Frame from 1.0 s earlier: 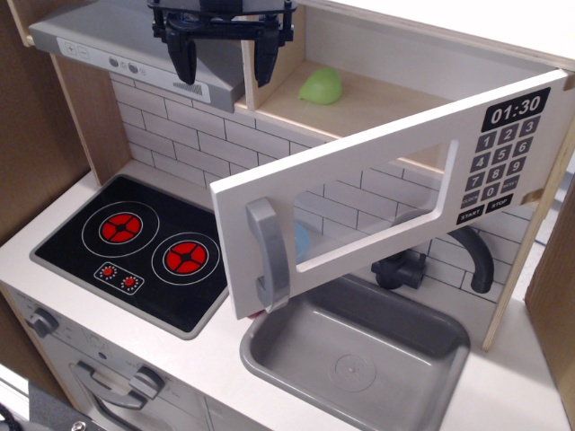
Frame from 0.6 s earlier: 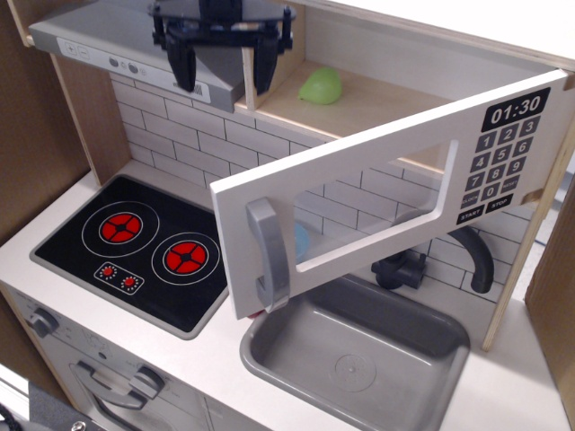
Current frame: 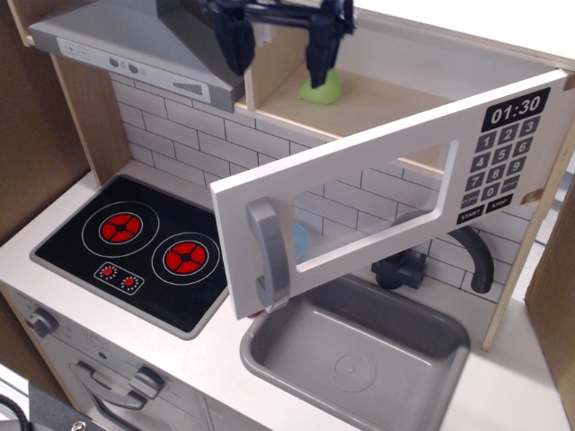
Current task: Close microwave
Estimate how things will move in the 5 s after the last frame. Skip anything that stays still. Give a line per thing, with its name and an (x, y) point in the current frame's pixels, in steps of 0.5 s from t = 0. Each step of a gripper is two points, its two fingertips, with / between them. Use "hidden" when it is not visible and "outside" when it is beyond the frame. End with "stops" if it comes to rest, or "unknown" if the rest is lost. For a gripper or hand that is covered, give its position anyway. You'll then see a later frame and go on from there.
white microwave door: (400, 190) (400, 190) (398, 189) (389, 172) (383, 152) (381, 145) (381, 145) (381, 138) (385, 111) (394, 97) (399, 92)
black two-finger gripper: (240, 74)/(317, 86) (248, 84)/(321, 101) (269, 125)/(336, 152) (277, 122)/(344, 154) (273, 88)/(345, 113) (291, 121)/(374, 148) (308, 212)/(393, 230) (297, 216)/(373, 224) (291, 171)/(357, 181) (301, 146)/(365, 155) (303, 134)/(367, 139)

